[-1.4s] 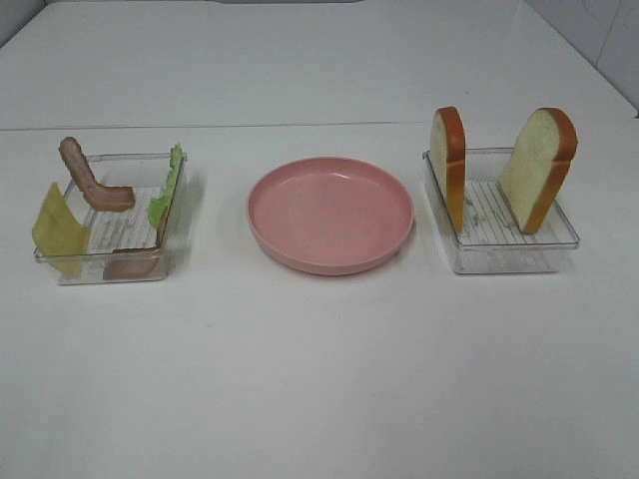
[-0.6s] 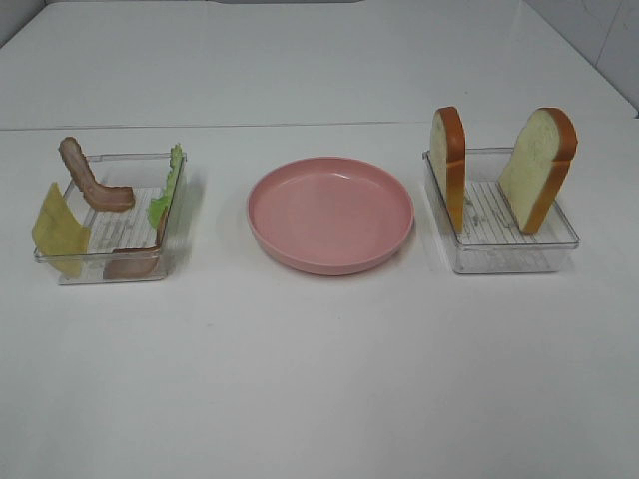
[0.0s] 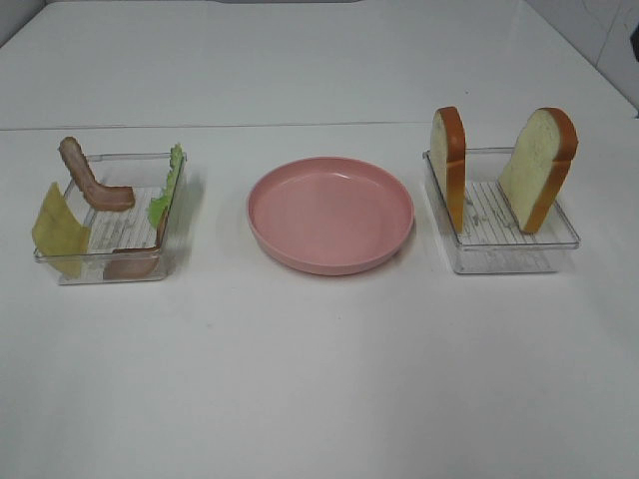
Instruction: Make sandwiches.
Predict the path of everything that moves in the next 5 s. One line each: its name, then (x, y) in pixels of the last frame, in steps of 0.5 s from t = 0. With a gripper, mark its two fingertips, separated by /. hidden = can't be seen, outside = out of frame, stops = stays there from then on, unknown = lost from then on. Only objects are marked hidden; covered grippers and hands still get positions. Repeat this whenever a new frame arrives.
white bread slice: (448, 169) (448, 169) (448, 169) (449, 169) (449, 170) (450, 170) (458, 164) (476, 117) (371, 126) (332, 182) (321, 194)
right gripper: (637, 62)/(637, 62) (552, 92)/(584, 90) (466, 123)/(530, 119) (417, 144)/(493, 139) (425, 153)/(482, 148) (433, 161)/(472, 156) (447, 156)/(478, 148) (467, 103)/(498, 91) (369, 110)/(400, 116) (332, 171)/(358, 181) (318, 183)/(346, 191)

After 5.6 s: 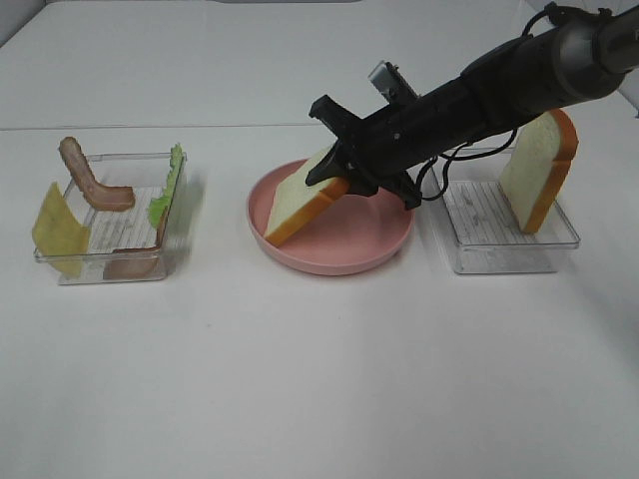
white bread slice: (309, 195) (307, 195) (316, 204) (323, 209) (329, 215) stops
right gripper: (307, 185)/(335, 193) (305, 184)/(334, 193) (289, 179)/(347, 216) (352, 136)/(429, 162) (416, 94)/(510, 108) (602, 106)/(637, 112) outside outside outside outside outside

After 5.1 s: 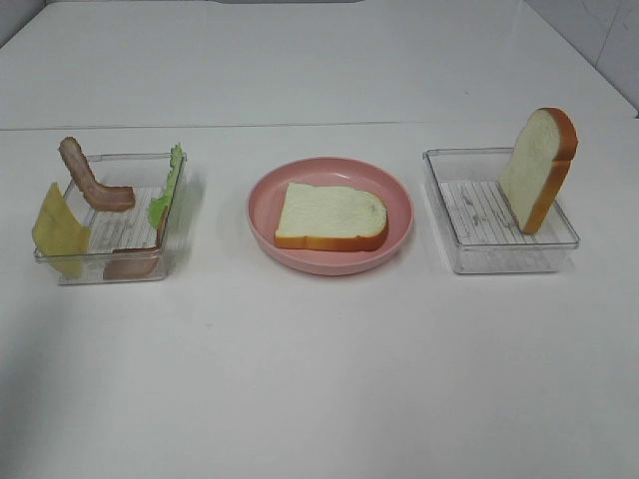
green lettuce leaf: (167, 188) (167, 188) (167, 188) (167, 188) (167, 188) (166, 188) (164, 180) (185, 133) (288, 99) (360, 144) (373, 187)
left gripper: outside (1, 72)/(109, 74) (119, 151)/(209, 151) (128, 163)/(197, 164) (138, 176)/(186, 177) (148, 181)/(180, 183) (165, 172)/(173, 174) (178, 126)/(187, 127) (280, 93)/(289, 92) (352, 141)/(361, 137) (364, 184)/(372, 181)

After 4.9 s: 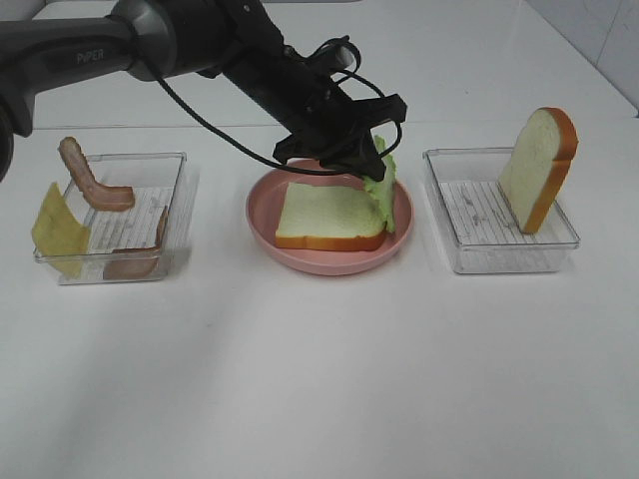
green lettuce leaf: (380, 183) (350, 199) (339, 201) (335, 205) (331, 208) stops
left gripper: (375, 181)/(383, 177) (326, 193)/(335, 193) (302, 187)/(317, 187) (236, 161)/(285, 161) (171, 134)/(252, 136) (111, 125)/(219, 127) (86, 185)/(192, 187) (94, 227)/(194, 232) (96, 236)/(187, 243) (102, 232)/(182, 239) (111, 231)/(176, 236)

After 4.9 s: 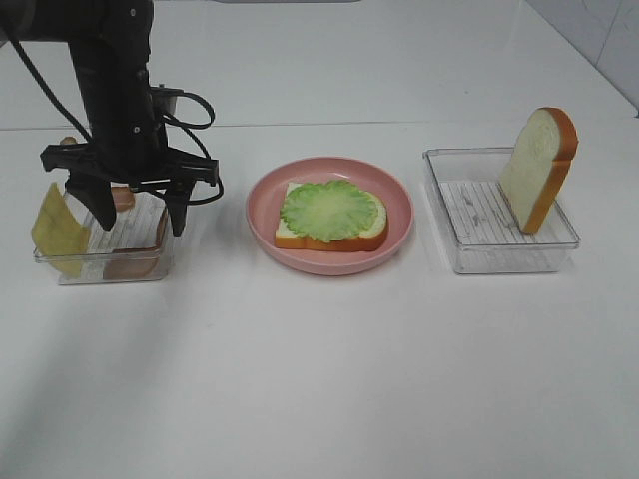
brown bacon strip: (141, 254) (141, 254) (141, 254) (141, 254) (141, 254) (141, 254) (165, 211) (240, 127) (343, 145) (362, 175) (361, 198)
left gripper: (109, 231)/(178, 237) (121, 231)/(167, 235) (129, 230)/(171, 233) (141, 230)/(171, 231) (156, 229)/(170, 230) (160, 227)/(169, 229) (168, 178)/(176, 180) (231, 95)/(240, 94) (338, 114)/(347, 112) (349, 150)/(358, 147) (332, 178)/(340, 176)

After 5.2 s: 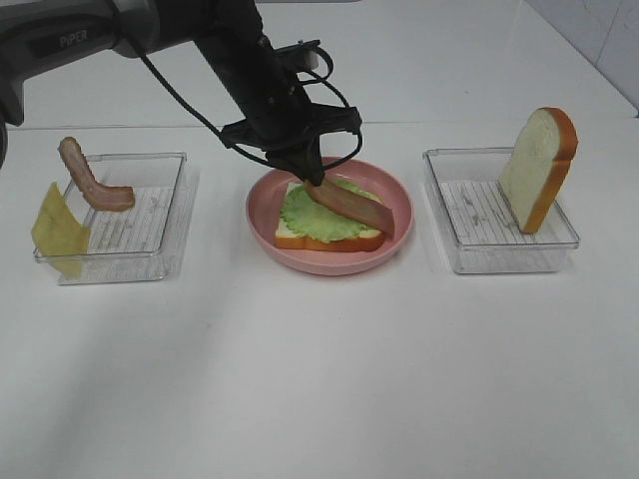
brown bacon strip: (350, 205) (338, 206) (332, 213) stops
left gripper: (313, 186)/(321, 185) (302, 188)/(310, 188) (261, 168)/(337, 171) (174, 103)/(259, 111) (84, 60)/(177, 68) (8, 100)/(100, 92) (14, 141)/(101, 135) (33, 161)/(109, 158) (42, 160)/(99, 158) (47, 162)/(96, 160) (56, 168)/(94, 166)

